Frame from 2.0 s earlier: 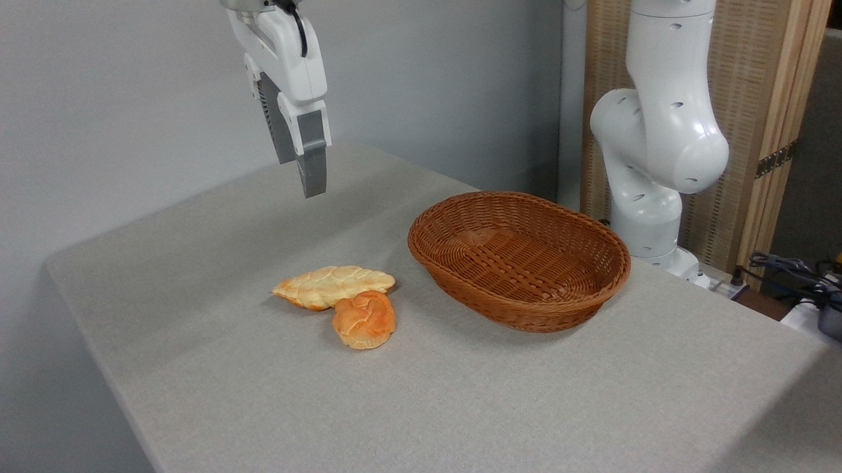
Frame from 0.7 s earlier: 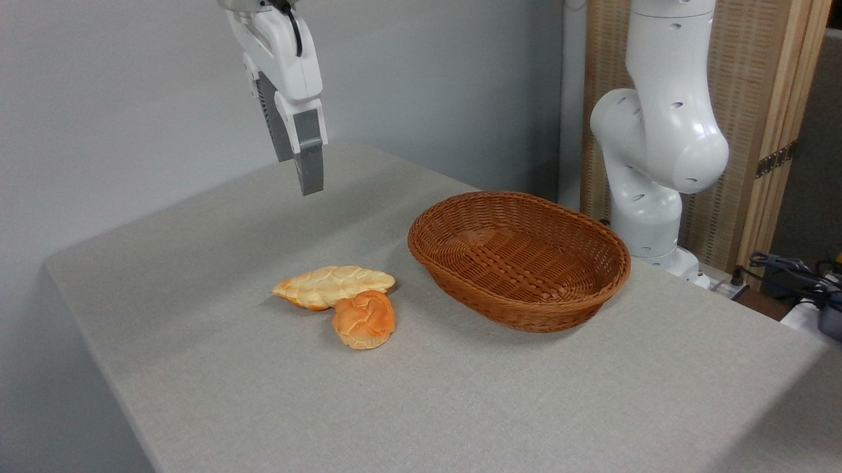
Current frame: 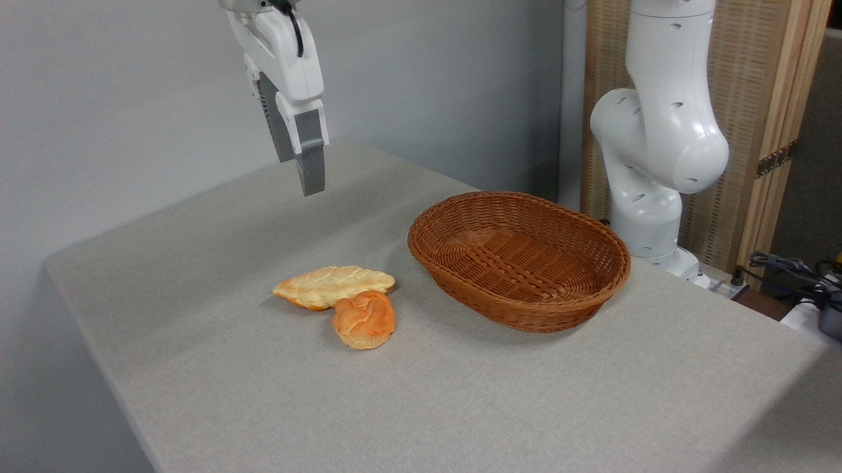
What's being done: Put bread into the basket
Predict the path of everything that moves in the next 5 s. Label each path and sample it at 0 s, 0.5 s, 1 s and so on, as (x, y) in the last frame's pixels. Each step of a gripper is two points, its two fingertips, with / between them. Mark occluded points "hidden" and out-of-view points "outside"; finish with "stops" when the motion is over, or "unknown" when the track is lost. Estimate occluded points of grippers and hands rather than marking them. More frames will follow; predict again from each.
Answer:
round orange bread roll: (364, 319) (364, 319) (364, 319) (364, 319) (363, 317) (362, 315) (362, 306) (366, 264) (403, 261) (439, 258) (461, 256)
white gripper with gray fingers: (314, 193)/(287, 160) (322, 211)/(295, 177) (338, 267)/(309, 233) (372, 329)/(339, 295) (378, 342)/(345, 307) (375, 340)/(345, 310) (367, 317)/(353, 303) (370, 269)/(355, 254) (404, 256)/(382, 236) (438, 242)/(409, 218) (432, 235)/(401, 207)

